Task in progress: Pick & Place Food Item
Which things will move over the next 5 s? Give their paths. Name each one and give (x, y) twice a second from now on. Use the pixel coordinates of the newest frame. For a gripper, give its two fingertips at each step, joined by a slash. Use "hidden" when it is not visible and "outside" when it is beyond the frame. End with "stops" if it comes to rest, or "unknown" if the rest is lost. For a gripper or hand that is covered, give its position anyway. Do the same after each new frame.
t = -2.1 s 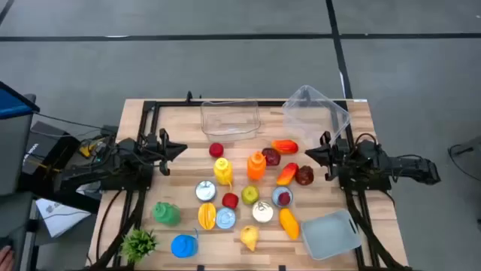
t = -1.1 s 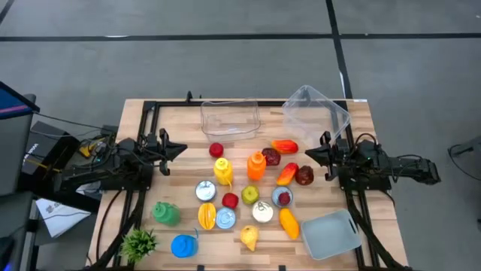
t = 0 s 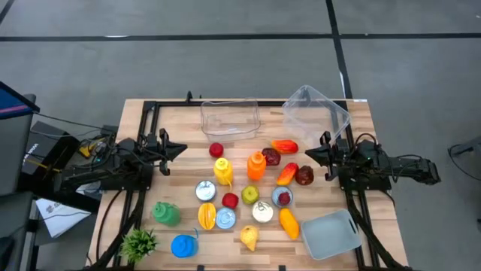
robot's right gripper: (305, 152)/(305, 152) (305, 152)/(305, 152) (305, 152)/(305, 152) (305, 152)/(305, 152) (305, 151)/(305, 151) (307, 150)/(307, 149) (309, 147)/(309, 138) (301, 141)/(304, 128) (272, 149)/(275, 134) (255, 160)/(256, 140) (253, 159)/(252, 142)

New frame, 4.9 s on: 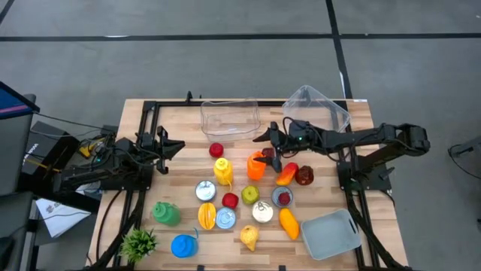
orange squeeze bottle: (256, 166) (256, 166) (256, 166) (256, 166) (257, 164) (256, 163) (260, 143) (297, 89) (307, 93) (309, 103) (307, 105)
robot's right gripper: (253, 159)/(252, 142) (253, 161)/(253, 145) (253, 163)/(251, 148) (251, 163)/(250, 148) (251, 157)/(251, 151) (251, 152)/(251, 149) (263, 128)/(264, 125) (308, 75)/(311, 73) (319, 77)/(321, 76) (315, 84)/(317, 83) (307, 88)/(310, 86)

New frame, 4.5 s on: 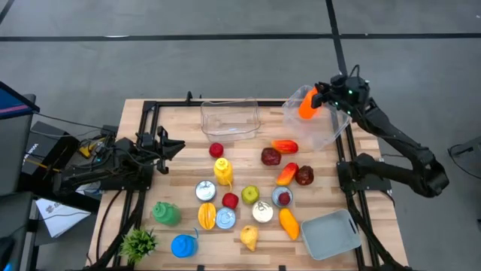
yellow squeeze bottle: (223, 172) (223, 172) (223, 172) (223, 172) (223, 172) (223, 172) (223, 172) (223, 172) (223, 172) (223, 172) (231, 164)
robot's right gripper: (315, 84)/(317, 83) (307, 88)/(310, 86) (304, 87)/(307, 86) (304, 88)/(307, 86) (302, 90)/(309, 85) (304, 84)/(313, 78) (261, 142)/(262, 128) (233, 158)/(233, 140) (220, 168)/(217, 151) (218, 167)/(216, 153) (218, 166)/(216, 156)

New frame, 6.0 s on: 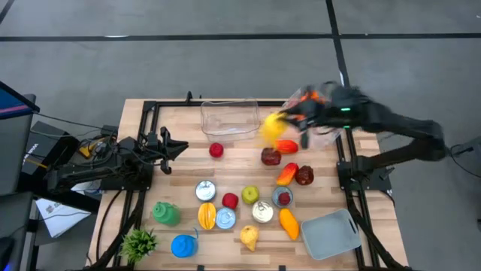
yellow squeeze bottle: (274, 126) (324, 103) (326, 112) (323, 117) stops
robot's left gripper: (189, 144)/(189, 146) (189, 143)/(189, 145) (189, 143)/(189, 145) (189, 143)/(189, 145) (189, 143)/(189, 145) (189, 143)/(189, 145) (188, 143)/(188, 145) (184, 137)/(184, 143) (191, 149)/(189, 162) (177, 188)/(174, 200) (168, 199)/(166, 213)
robot's right gripper: (280, 116)/(281, 112) (334, 90)/(337, 89) (332, 99)/(335, 98) (328, 103)/(330, 102) (329, 104)/(331, 103) (325, 102)/(328, 101) (323, 102)/(331, 101) (322, 96)/(335, 92) (316, 100)/(327, 95) (310, 106)/(321, 99) (308, 108)/(319, 100)

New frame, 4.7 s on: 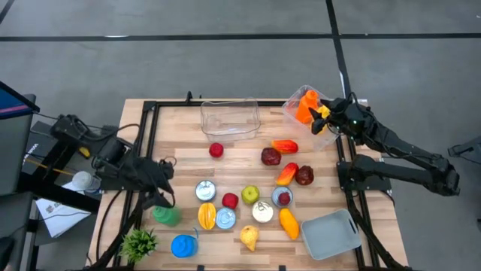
green squeeze bottle: (166, 214) (166, 214) (166, 214) (166, 214) (166, 214) (167, 214) (165, 214) (166, 210) (168, 206) (174, 199) (175, 196)
robot's left gripper: (172, 195)/(170, 207) (166, 196)/(164, 211) (159, 199)/(161, 215) (155, 198)/(159, 214) (154, 197)/(159, 213) (152, 202)/(156, 217) (151, 200)/(154, 213) (152, 203)/(153, 208) (157, 195)/(158, 198) (162, 188)/(163, 191) (167, 186)/(167, 188)
robot's right gripper: (309, 107)/(319, 100) (308, 108)/(319, 100) (308, 108)/(319, 100) (307, 109)/(318, 101) (307, 109)/(317, 101) (307, 110)/(317, 102) (307, 110)/(317, 102) (307, 110)/(317, 102) (296, 120)/(304, 110) (267, 139)/(271, 126) (232, 163)/(232, 148)

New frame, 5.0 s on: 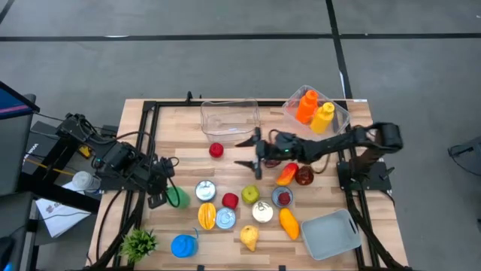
green squeeze bottle: (175, 196) (176, 196) (176, 195) (177, 195) (177, 195) (177, 195) (177, 195) (178, 195) (179, 195) (184, 186) (188, 179)
robot's left gripper: (167, 186)/(167, 188) (165, 184)/(166, 186) (162, 180)/(162, 183) (161, 179)/(162, 181) (162, 177)/(163, 180) (157, 181)/(158, 184) (166, 191)/(166, 191) (170, 191)/(170, 191) (170, 191)/(170, 191) (168, 191)/(168, 191) (163, 183)/(163, 183)
robot's right gripper: (232, 163)/(232, 148) (200, 189)/(194, 167) (179, 200)/(172, 179) (174, 203)/(166, 183) (173, 201)/(166, 184) (174, 202)/(167, 184) (173, 201)/(167, 183) (174, 201)/(168, 185) (172, 198)/(169, 187) (176, 192)/(172, 182) (183, 171)/(179, 160)

